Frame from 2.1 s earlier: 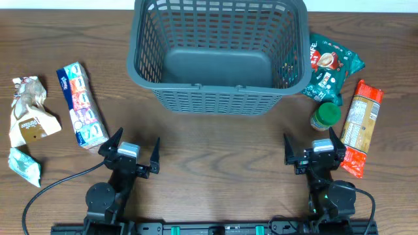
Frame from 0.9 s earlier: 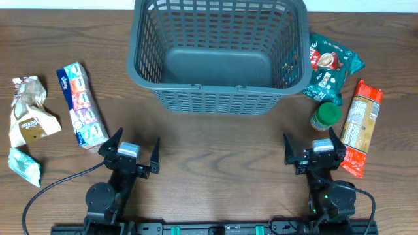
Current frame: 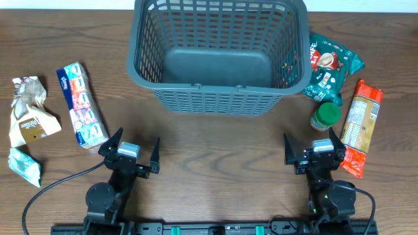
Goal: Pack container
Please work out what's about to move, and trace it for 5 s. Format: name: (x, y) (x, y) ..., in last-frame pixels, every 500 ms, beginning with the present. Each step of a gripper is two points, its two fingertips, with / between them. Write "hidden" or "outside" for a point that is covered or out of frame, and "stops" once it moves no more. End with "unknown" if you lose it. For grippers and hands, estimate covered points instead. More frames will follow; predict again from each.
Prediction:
long multicolored tissue multipack: (82, 106) (82, 106) (82, 106) (82, 106) (82, 106) (82, 106) (82, 106) (82, 106) (82, 106) (83, 107) (79, 91)
left gripper: (121, 128)/(159, 138) (120, 129)/(157, 137) (113, 128)/(151, 134) (91, 113)/(127, 124) (79, 78)/(96, 111) (64, 68)/(81, 97) (70, 69)/(82, 94) (76, 69)/(84, 91) (71, 100)/(95, 93) (72, 106)/(93, 101) (66, 92)/(90, 87)
right gripper: (285, 134)/(330, 128) (284, 132)/(327, 129) (280, 133)/(320, 132) (268, 146)/(294, 141) (269, 173)/(262, 149) (281, 162)/(275, 135) (288, 162)/(284, 133) (295, 161)/(292, 131) stops

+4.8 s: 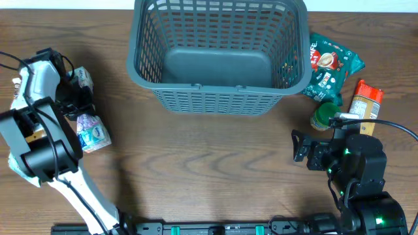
long multicolored tissue multipack: (84, 110) (71, 62) (114, 20) (227, 27) (226, 44) (227, 64) (228, 75) stops
left gripper: (73, 108)/(93, 103) (56, 68)/(86, 64) (108, 29)/(133, 33) (222, 14)/(225, 44) (224, 33)/(226, 57) (230, 38)/(221, 66) (216, 31)/(202, 61) (160, 24)/(153, 49) (86, 42)/(90, 60) (12, 60)/(27, 72) (24, 99)/(44, 94)
right gripper: (295, 161)/(293, 130) (295, 161)/(293, 131) (295, 162)/(293, 132) (295, 164)/(293, 134) (295, 165)/(292, 135) (295, 165)/(292, 136) (295, 165)/(292, 136) (295, 166)/(292, 137) (295, 169)/(292, 140) stops

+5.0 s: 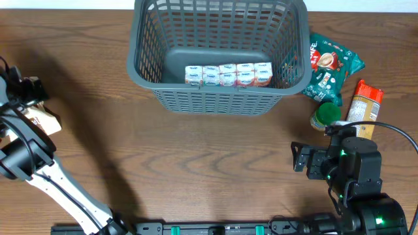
cream and brown snack pouch: (31, 112) (33, 110) (38, 106) (106, 71) (174, 35) (213, 23) (210, 46) (208, 68) stops
left gripper: (24, 99)/(44, 94) (25, 104)/(39, 99) (31, 99)/(45, 93) (100, 67)/(106, 69) (169, 35)/(167, 46) (211, 17)/(202, 35) (212, 20)/(198, 45) (213, 23)/(195, 55) (89, 23)/(88, 54) outside (3, 151)/(18, 142)

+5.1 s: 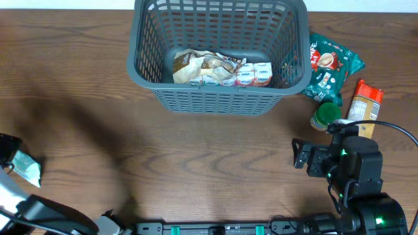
small light teal packet: (25, 166) (25, 166) (25, 166) (29, 163) (33, 146) (50, 78) (155, 8) (214, 34) (216, 54) (217, 61) (217, 63)
left gripper: (3, 151)/(18, 142) (10, 159)/(31, 144) (15, 166)/(34, 149) (21, 165)/(34, 151) (25, 151)/(34, 139) (45, 81)/(54, 74) (155, 7)/(156, 19) (216, 30)/(208, 43) (190, 43)/(182, 61) (115, 33)/(112, 60) (68, 44)/(72, 72)
right gripper: (296, 168)/(293, 138) (296, 168)/(293, 139) (296, 169)/(293, 140) (296, 170)/(293, 141) (296, 170)/(293, 142) (296, 169)/(293, 141) (296, 168)/(293, 139) (296, 167)/(293, 138) (297, 164)/(295, 136) (301, 158)/(302, 131) (325, 118)/(333, 91)

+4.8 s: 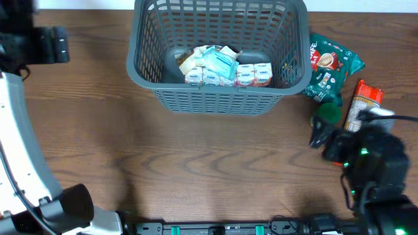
green Nescafe coffee bag: (325, 68) (325, 68) (325, 68) (325, 68) (325, 68) (324, 66) (323, 65) (364, 31) (334, 12) (223, 37) (227, 57)
left gripper: (65, 29)/(68, 60) (73, 67)/(79, 91) (79, 74)/(85, 97) (88, 72)/(93, 96) (93, 71)/(99, 95) (95, 71)/(100, 95) (95, 71)/(100, 95) (95, 72)/(100, 96) stops
right gripper: (312, 146)/(315, 117) (346, 78)/(360, 52) (356, 52)/(371, 30) (335, 59)/(351, 42) (320, 69)/(333, 51) (319, 70)/(329, 56) (319, 69)/(327, 58) (367, 43)/(371, 29) (350, 27)/(351, 12) (242, 40)/(235, 27) (230, 60)/(231, 47)

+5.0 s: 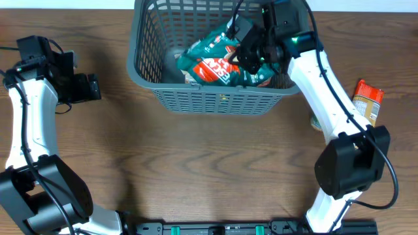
orange-ended spaghetti pack: (359, 128) (359, 128) (359, 128) (359, 128) (359, 128) (359, 128) (359, 128) (362, 126) (378, 86) (374, 42) (275, 37)
right gripper: (230, 60)/(231, 47) (264, 51)/(265, 30) (299, 42)/(300, 13) (347, 73)/(357, 46) (385, 108)/(404, 87) (369, 113)/(390, 106) (353, 119)/(376, 125) (352, 122)/(371, 130) (368, 86)/(385, 92) (363, 47)/(381, 48) (267, 44)/(279, 29)

